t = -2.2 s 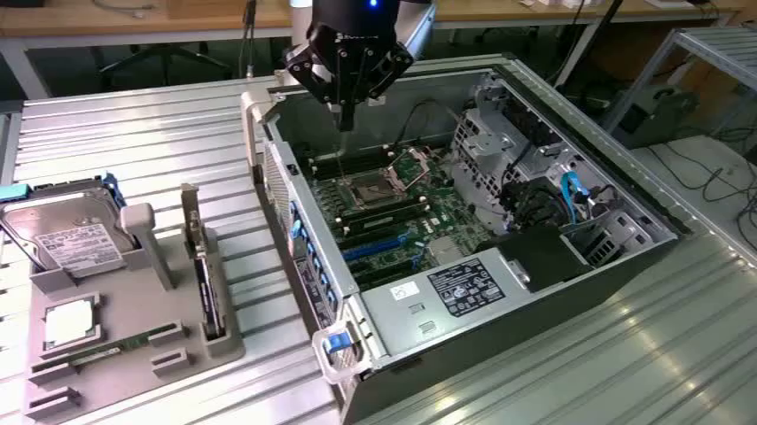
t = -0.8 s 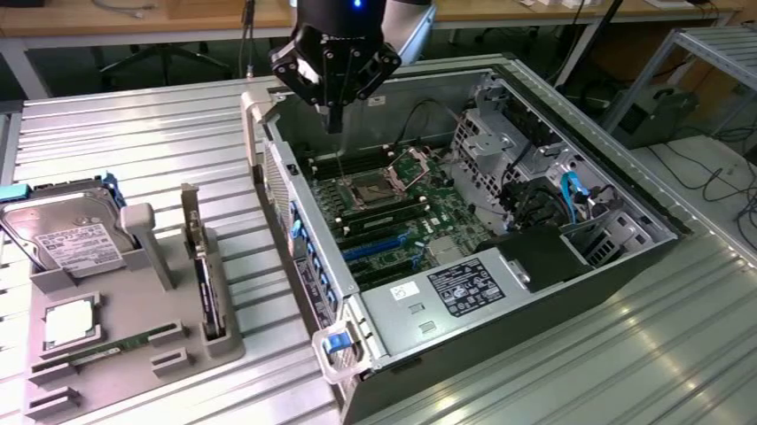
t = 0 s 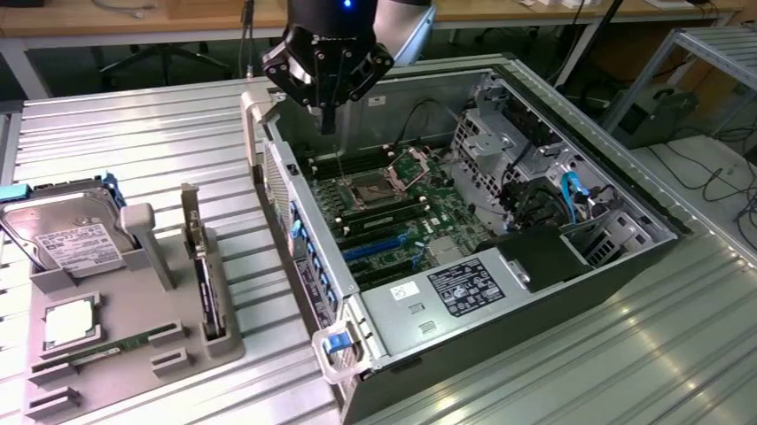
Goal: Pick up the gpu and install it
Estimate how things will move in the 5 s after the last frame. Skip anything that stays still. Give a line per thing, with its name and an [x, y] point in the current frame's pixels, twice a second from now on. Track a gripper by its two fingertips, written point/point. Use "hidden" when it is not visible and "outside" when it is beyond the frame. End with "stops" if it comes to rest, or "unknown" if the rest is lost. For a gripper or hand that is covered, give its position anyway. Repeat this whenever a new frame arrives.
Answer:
gripper: [326, 129]/[326, 129] [322, 129]/[322, 129] [317, 130]/[316, 130] [313, 131]/[313, 131] [310, 131]/[309, 131] [306, 132]/[305, 132] [303, 132]/[302, 133] [299, 133]/[298, 133] [296, 134]/[295, 134] [292, 134]/[291, 134] [288, 135]/[288, 135]

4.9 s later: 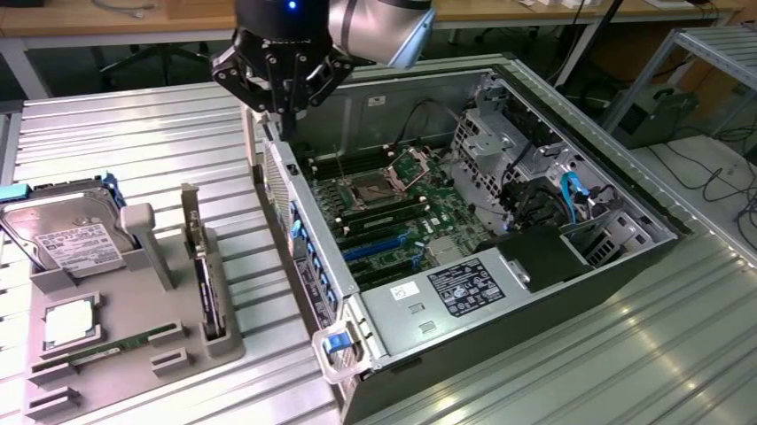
gripper: [289, 135]/[288, 135] [285, 135]/[285, 135] [281, 136]/[280, 136] [276, 137]/[275, 137] [266, 139]/[266, 140] [256, 143]/[256, 143] [247, 147]/[247, 147] [240, 150]/[239, 150] [231, 155]/[230, 155] [223, 159]/[222, 159] [214, 163]/[214, 163]

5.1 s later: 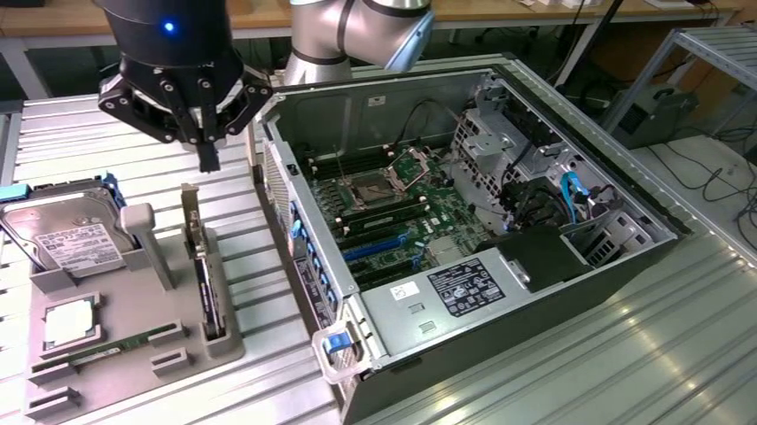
gripper: [213, 164]/[212, 164] [203, 169]/[202, 169] [193, 174]/[192, 174] [181, 179]/[181, 179] [178, 180]/[177, 180] [177, 180]/[177, 180] [177, 180]/[177, 180] [185, 179]/[169, 182] [199, 176]/[154, 183] [209, 176]/[143, 187] [209, 180]/[143, 191]

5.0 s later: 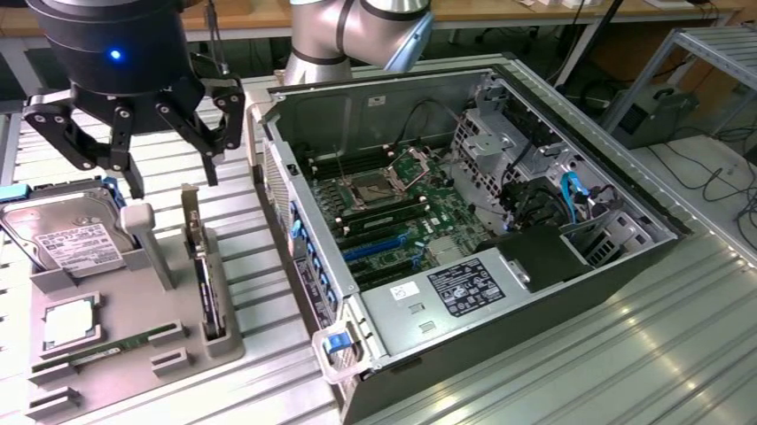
gripper: [209, 180]/[143, 191] [210, 182]/[144, 193] [211, 188]/[146, 199] [213, 193]/[149, 205] [214, 201]/[152, 212] [215, 204]/[153, 216] [216, 208]/[155, 220] [217, 212]/[157, 224] [218, 216]/[159, 228] [220, 221]/[160, 233] [220, 225]/[162, 237]

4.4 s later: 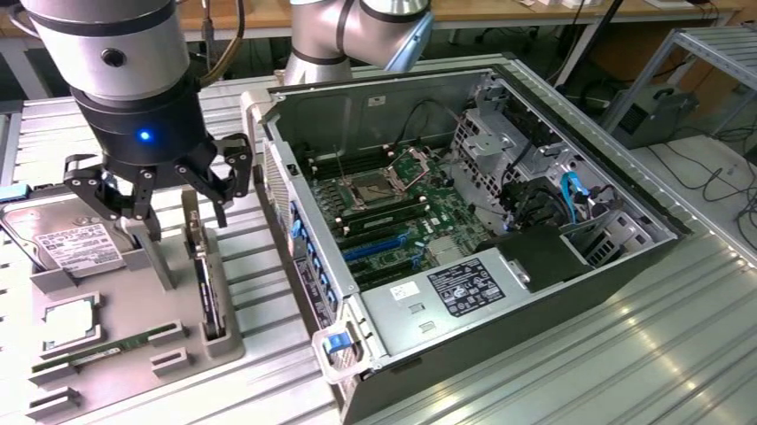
gripper: [219, 220]/[160, 232] [220, 224]/[162, 236] [221, 228]/[163, 241] [222, 232]/[165, 245] [223, 236]/[166, 249] [224, 239]/[167, 251] [224, 241]/[168, 253] [224, 246]/[168, 258] [224, 252]/[169, 264] [224, 258]/[170, 270] [225, 263]/[171, 275]

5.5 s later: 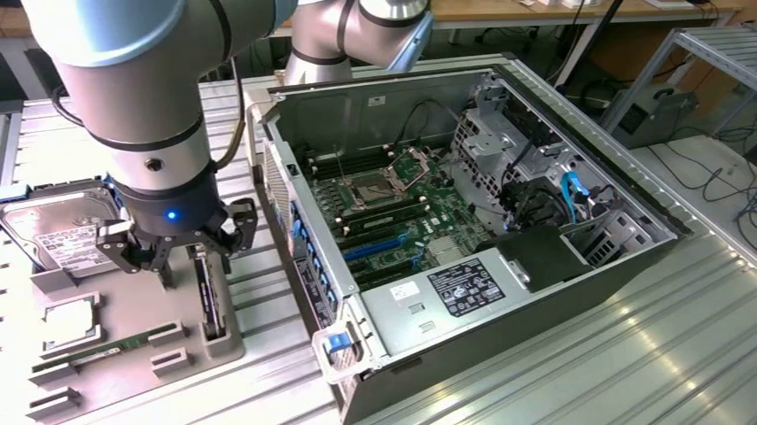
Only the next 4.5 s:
gripper: [225, 268]/[172, 280] [226, 273]/[174, 285] [227, 278]/[176, 290] [229, 282]/[179, 294] [231, 285]/[181, 296] [225, 287]/[188, 296] [225, 287]/[188, 296] [219, 289]/[195, 295] stops

